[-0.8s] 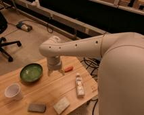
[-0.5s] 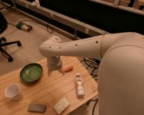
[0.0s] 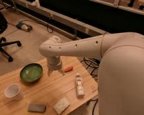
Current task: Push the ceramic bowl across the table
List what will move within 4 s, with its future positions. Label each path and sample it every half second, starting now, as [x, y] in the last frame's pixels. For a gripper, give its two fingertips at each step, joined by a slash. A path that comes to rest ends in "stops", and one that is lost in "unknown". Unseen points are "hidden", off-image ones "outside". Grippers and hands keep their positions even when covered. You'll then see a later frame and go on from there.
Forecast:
green ceramic bowl: [31, 73] [31, 73] [31, 73] [31, 73] [31, 73] [31, 73] [31, 73] [29, 72] [27, 71]
robot's right gripper: [50, 77]/[64, 75] [50, 77]/[64, 75] [51, 76]/[64, 74] [52, 75]/[65, 72] [54, 75]/[64, 71] [48, 75]/[58, 71] [46, 78]/[56, 74] [42, 79]/[52, 75] [38, 78]/[48, 73]

